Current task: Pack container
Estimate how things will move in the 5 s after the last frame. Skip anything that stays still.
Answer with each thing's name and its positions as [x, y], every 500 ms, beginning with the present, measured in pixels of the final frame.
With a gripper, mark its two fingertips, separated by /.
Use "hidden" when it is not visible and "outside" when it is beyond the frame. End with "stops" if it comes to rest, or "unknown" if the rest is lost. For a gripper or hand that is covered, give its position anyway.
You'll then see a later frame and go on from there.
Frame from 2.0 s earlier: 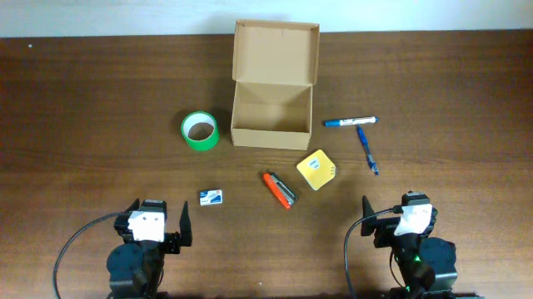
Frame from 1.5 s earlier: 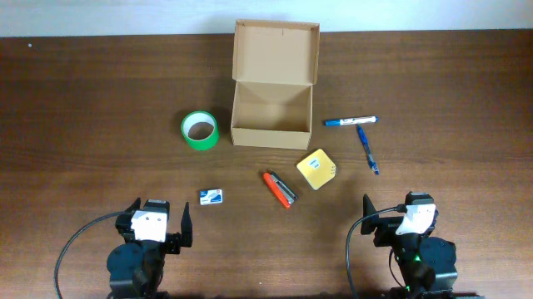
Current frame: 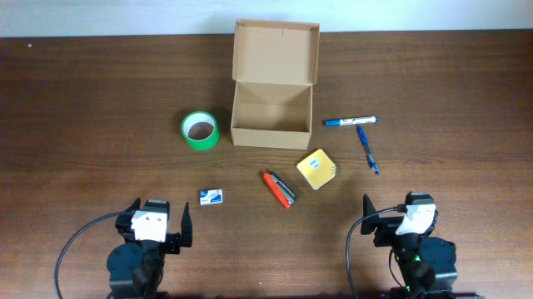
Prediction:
robot's left gripper: [143, 201]/[187, 205] [143, 201]/[187, 205] [143, 201]/[187, 205] [143, 201]/[187, 205] [143, 201]/[187, 205] [143, 201]/[187, 205] [152, 201]/[194, 206] [181, 197]/[218, 213] [149, 152]/[193, 158] [161, 112]/[200, 115] [172, 116]/[208, 120]
robot's right gripper: [366, 197]/[407, 195] [343, 209]/[377, 198] [338, 207]/[368, 192] [342, 171]/[376, 157] [340, 109]/[377, 108] [340, 117]/[378, 119] [343, 135]/[381, 137] [352, 151]/[393, 149] [352, 157]/[393, 156] [351, 139]/[392, 136] [351, 126]/[392, 122]

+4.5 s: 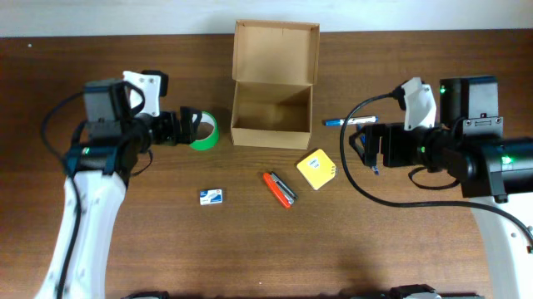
green tape roll: [200, 130] [200, 130] [200, 130] [200, 131] [200, 134] [203, 124] [229, 87] [270, 93] [274, 99] [268, 105] [266, 111]
robot's left gripper: [161, 112]/[200, 115] [172, 116]/[208, 120] [161, 124]/[195, 126] [174, 129]/[192, 130] [186, 130]/[188, 130] [185, 128]/[187, 128] [232, 63]/[234, 64] [266, 82]/[268, 82] [259, 94]/[261, 95] [254, 100]/[256, 100] [251, 108]/[253, 108]
robot's right gripper: [351, 139]/[392, 136] [351, 126]/[392, 122] [351, 126]/[392, 122] [351, 131]/[392, 128] stops

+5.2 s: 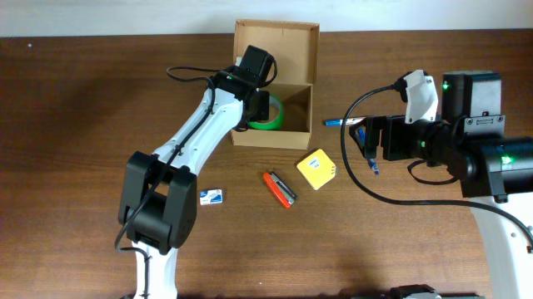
green tape roll: [265, 111] [264, 111] [253, 120] stops
robot's left gripper: [250, 111]/[251, 111] [249, 112]/[251, 112] [242, 112]/[257, 112] [243, 104]/[259, 104] [243, 88]/[259, 88] [199, 67]/[215, 65] [169, 62]/[186, 58] stops
robot's right gripper: [352, 130]/[393, 127] [352, 131]/[393, 127] [352, 134]/[393, 131] [357, 145]/[400, 144] [358, 144]/[401, 142] [333, 148]/[372, 132] [318, 157]/[349, 136] [305, 174]/[332, 151] [304, 178]/[330, 154] [302, 176]/[328, 152] [305, 174]/[335, 153]

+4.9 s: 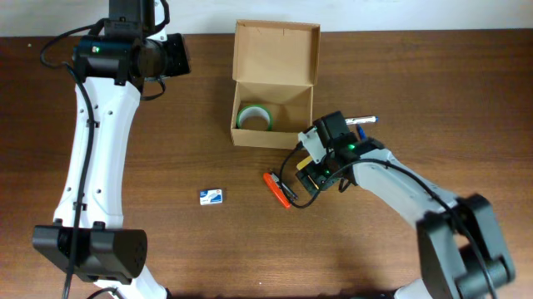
green tape roll: [254, 120] [254, 120] [254, 120] [254, 120] [254, 120] [254, 120] [241, 120] [236, 120] stops
open cardboard box: [275, 85] [275, 85] [275, 85] [275, 85] [275, 85] [273, 84] [257, 84] [252, 83] stops
robot's left gripper: [171, 61]/[187, 57] [171, 60]/[187, 56] [174, 60]/[191, 57] [223, 86]/[238, 85] [230, 114]/[243, 114] [234, 117]/[235, 117] [220, 118]/[220, 118] [202, 119]/[228, 119] [193, 88]/[226, 86] [171, 68]/[213, 64] [171, 68]/[213, 64]
robot's right gripper: [304, 180]/[333, 159] [315, 173]/[349, 156] [323, 168]/[356, 158] [343, 149]/[376, 144] [344, 151]/[378, 145] [344, 152]/[378, 146] [344, 153]/[378, 148] [344, 153]/[378, 148] [316, 170]/[349, 151] [309, 183]/[337, 161] [305, 177]/[333, 155]

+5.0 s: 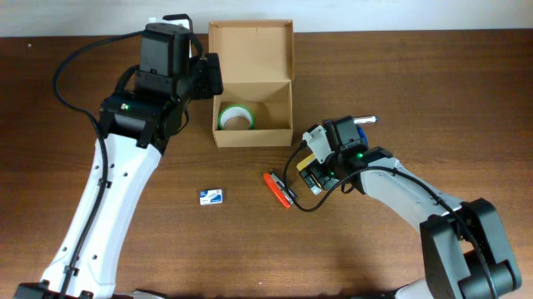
yellow notepad: [316, 169] [316, 169] [316, 169] [316, 169] [313, 164] [294, 138] [275, 113] [265, 100] [270, 102] [271, 115] [270, 117]
robot's left gripper: [171, 68]/[213, 64] [171, 68]/[213, 64] [171, 68]/[213, 64] [171, 68]/[213, 64] [171, 68]/[213, 64] [157, 65]/[199, 59] [137, 63]/[180, 54] stops
robot's right gripper: [305, 177]/[333, 155] [304, 177]/[331, 155] [303, 178]/[330, 156] [303, 177]/[327, 158] [305, 177]/[326, 161] [305, 155]/[328, 140] [282, 111]/[309, 97] [245, 111]/[273, 102] [254, 108]/[281, 102] [254, 105]/[288, 98] [256, 107]/[291, 100]

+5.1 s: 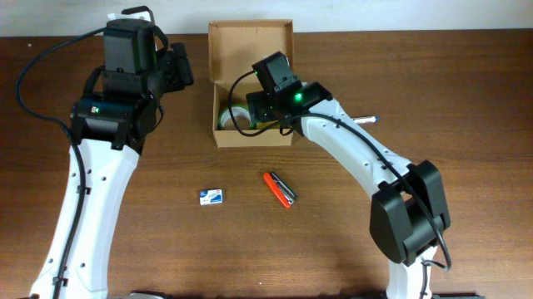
robot's left gripper: [137, 63]/[180, 54] [137, 66]/[180, 57] [143, 74]/[185, 66] [169, 89]/[205, 83] [176, 87]/[209, 81] [146, 87]/[179, 76] [146, 83]/[179, 73] stops
robot's right gripper: [256, 104]/[292, 97] [268, 104]/[307, 97] [297, 97]/[336, 95] [300, 92]/[341, 87] [307, 118]/[340, 105] [286, 162]/[315, 144] [276, 195]/[300, 171] [267, 213]/[287, 184] [263, 202]/[284, 173] [273, 196]/[296, 170] [275, 193]/[289, 177]

